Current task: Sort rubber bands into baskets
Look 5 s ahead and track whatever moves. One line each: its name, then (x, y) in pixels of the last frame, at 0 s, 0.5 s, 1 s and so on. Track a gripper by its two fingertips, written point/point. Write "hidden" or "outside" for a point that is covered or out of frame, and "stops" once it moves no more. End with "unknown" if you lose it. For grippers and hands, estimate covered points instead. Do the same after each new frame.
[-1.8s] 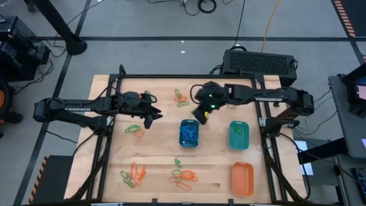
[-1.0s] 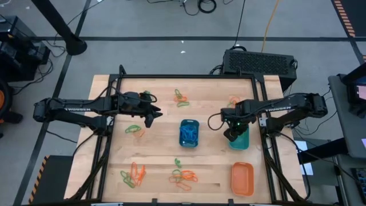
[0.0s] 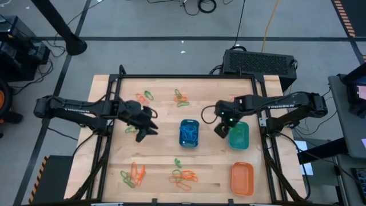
green rubber band: (125, 176) (125, 176) (125, 176) hidden hidden hidden (162, 117) (163, 117) (164, 118) (165, 119) (167, 121)
robot's left gripper: (158, 129)/(158, 134) (136, 151)/(137, 155) (128, 166)/(129, 172) (122, 170)/(123, 176) (122, 173)/(122, 173) (131, 162)/(131, 162) (154, 123)/(154, 123) (163, 112)/(163, 112) (163, 117)/(163, 117) stops
robot's right gripper: (219, 132)/(222, 128) (194, 126)/(194, 121) (191, 130)/(191, 124) (193, 135)/(193, 129) (189, 133)/(188, 127) (182, 127)/(181, 121) (170, 120)/(171, 115) (162, 118)/(163, 114) (163, 120)/(164, 115) (164, 123)/(165, 118) (165, 121)/(165, 121)

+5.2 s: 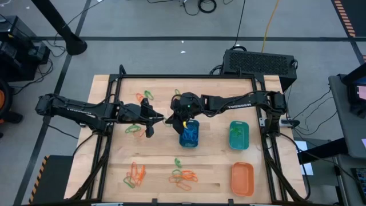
green rubber band: (167, 122) hidden hidden hidden (236, 138) stops
robot's left gripper: (164, 116)/(164, 118) (160, 112)/(162, 118) (161, 105)/(163, 110) (162, 103)/(164, 108) (162, 104)/(164, 109) (162, 107)/(164, 112) (160, 115)/(162, 120) (157, 117)/(159, 121) (157, 116)/(159, 120) stops
robot's right gripper: (166, 122)/(166, 122) (196, 128)/(196, 128) (231, 135)/(231, 135) (237, 136)/(238, 136) (235, 135)/(239, 132) (219, 113)/(222, 111) (190, 105)/(193, 102) (186, 105)/(188, 102) (188, 106)/(189, 105) (193, 103)/(193, 103) (220, 117)/(220, 117)

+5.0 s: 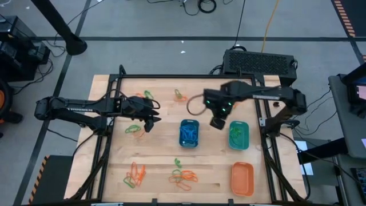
robot's left gripper: (159, 114)/(161, 119) (160, 114)/(162, 119) (160, 114)/(162, 119) (160, 114)/(162, 119) (160, 114)/(162, 119) (160, 113)/(162, 118) (148, 103)/(152, 106) (134, 118)/(138, 121) (129, 124)/(133, 128) (131, 124)/(135, 128) (132, 125)/(135, 128)
robot's right gripper: (220, 117)/(220, 117) (239, 131)/(239, 131) (244, 134)/(244, 134) (243, 139)/(245, 137) (228, 138)/(230, 136) (202, 125)/(203, 122) (199, 121)/(200, 118) (199, 124)/(200, 121) (198, 123)/(199, 120) stops

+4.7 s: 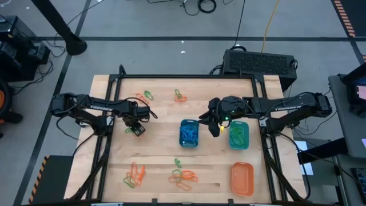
green rubber band: (133, 130) (133, 130) (133, 130) (133, 130) (133, 130) (133, 130) (133, 130) (133, 129) hidden (162, 111) (164, 110)
robot's left gripper: (131, 124)/(135, 129) (134, 126)/(134, 127) (134, 126)/(134, 126) (135, 125)/(137, 126) (139, 123)/(141, 127) (136, 126)/(139, 129) (137, 127)/(139, 130) (139, 127)/(139, 127) (139, 125)/(139, 126) (162, 112)/(162, 112) (165, 109)/(165, 109)
robot's right gripper: (198, 121)/(199, 118) (198, 120)/(199, 117) (198, 120)/(199, 117) (196, 119)/(197, 116) (196, 119)/(197, 116) (196, 119)/(197, 116) (196, 119)/(197, 116) (196, 119)/(197, 116) (196, 118)/(197, 115) (178, 119)/(178, 115) (163, 114)/(165, 107)

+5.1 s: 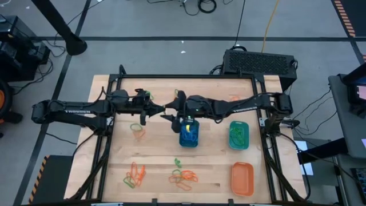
green rubber band: (164, 110) (165, 110) (173, 115) hidden hidden hidden (237, 138) stops
robot's left gripper: (165, 109)/(165, 109) (165, 109)/(165, 110) (164, 109)/(165, 113) (158, 113)/(160, 118) (158, 111)/(160, 116) (158, 110)/(160, 115) (158, 111)/(160, 115) (158, 112)/(161, 115) (149, 96)/(154, 98) (147, 96)/(152, 99) (151, 99)/(155, 102)
robot's right gripper: (161, 115)/(163, 106) (163, 111)/(163, 109) (172, 115)/(172, 115) (218, 129)/(218, 129) (235, 138)/(235, 138) (239, 138)/(240, 136) (233, 132)/(236, 127) (212, 114)/(214, 110) (206, 109)/(208, 106) (204, 112)/(207, 109) (204, 113)/(207, 109)

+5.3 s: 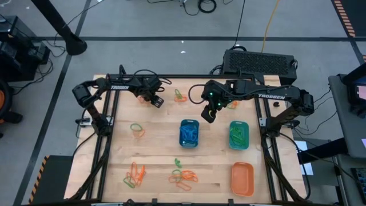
green rubber band: hidden hidden hidden hidden (165, 116) (164, 118) (165, 119) (168, 120) (177, 121) hidden hidden
robot's left gripper: (152, 98)/(156, 101) (154, 99)/(154, 99) (161, 104)/(161, 104) (164, 111)/(164, 111) (165, 117)/(165, 117) (164, 120)/(164, 120) (165, 117)/(165, 117) (166, 118)/(165, 119) (162, 118)/(162, 123) (161, 112)/(161, 117) (161, 112)/(162, 117)
robot's right gripper: (204, 113)/(206, 109) (202, 114)/(204, 110) (192, 115)/(193, 111) (171, 107)/(171, 101) (167, 117)/(166, 111) (165, 120)/(164, 115) (164, 124)/(163, 118) (164, 122)/(164, 122) (183, 124)/(183, 124) (226, 135)/(226, 135) (233, 136)/(233, 136)

